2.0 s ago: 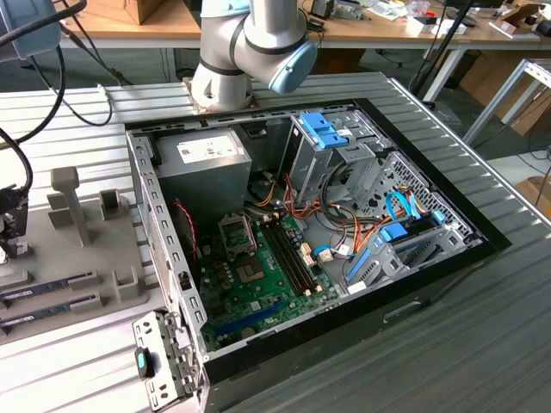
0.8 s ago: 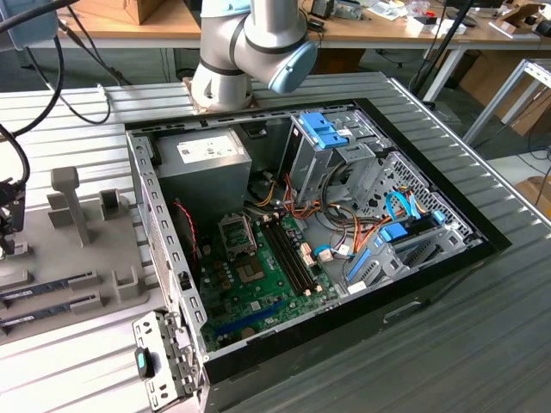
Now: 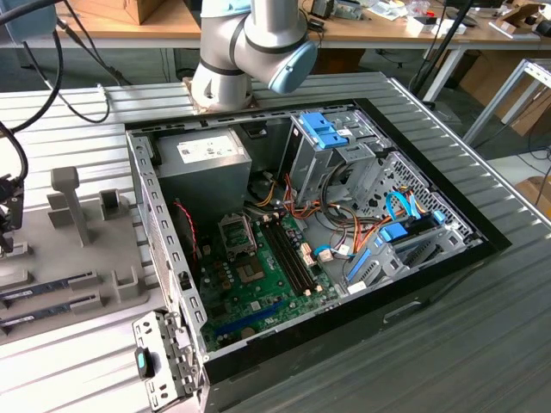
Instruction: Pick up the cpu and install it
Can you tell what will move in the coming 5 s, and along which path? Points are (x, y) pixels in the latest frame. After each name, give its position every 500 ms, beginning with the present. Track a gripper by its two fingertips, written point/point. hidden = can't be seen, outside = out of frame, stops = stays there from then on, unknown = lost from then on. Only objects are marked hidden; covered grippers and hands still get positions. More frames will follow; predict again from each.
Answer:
gripper: (7, 250)/outside (6, 248)/outside (5, 247)/outside (4, 245)/outside (3, 243)/outside (2, 242)/outside (1, 240)/outside outside outside outside outside

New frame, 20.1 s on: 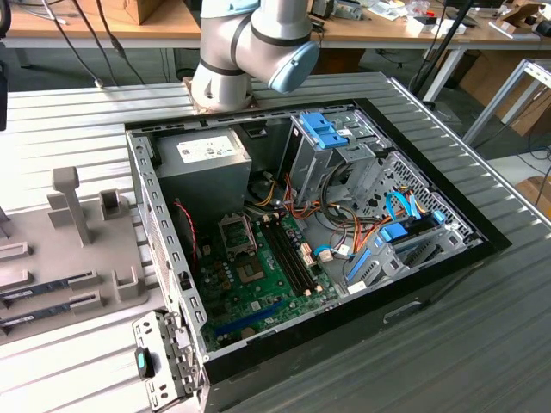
silver square CPU chip: hidden hidden hidden (0, 159) (7, 157) (14, 157) (20, 156) (26, 156) (32, 155) (46, 153) (61, 151)
gripper: outside outside (7, 162)/outside (18, 161)/outside (29, 159)/outside (37, 158)/outside (44, 157)/(2, 163) (50, 157)/(8, 162) (56, 156)/(14, 161) (76, 153)/(37, 159) (91, 151)/(52, 157)

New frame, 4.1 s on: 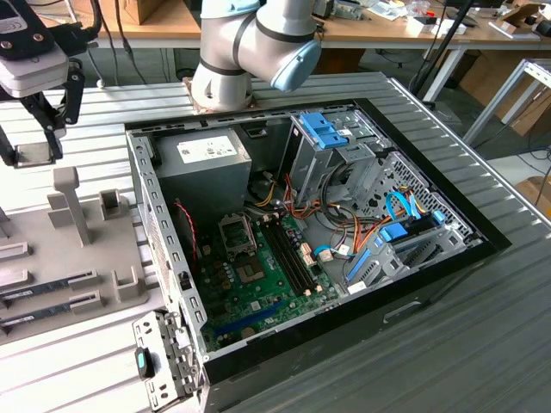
silver square CPU chip: (34, 155) (49, 153) (64, 151) (79, 149) (89, 148) (95, 147) (102, 146) (108, 145) (115, 144) (122, 143) (129, 142)
gripper: (57, 156)/(16, 161) (83, 152)/(44, 158) (92, 151)/(54, 156) (101, 150)/(63, 155) (109, 149)/(72, 154) (115, 148)/(78, 153) (120, 148)/(84, 153) (126, 147)/(90, 152) (132, 146)/(97, 151) (138, 145)/(104, 150) (146, 144)/(112, 149)

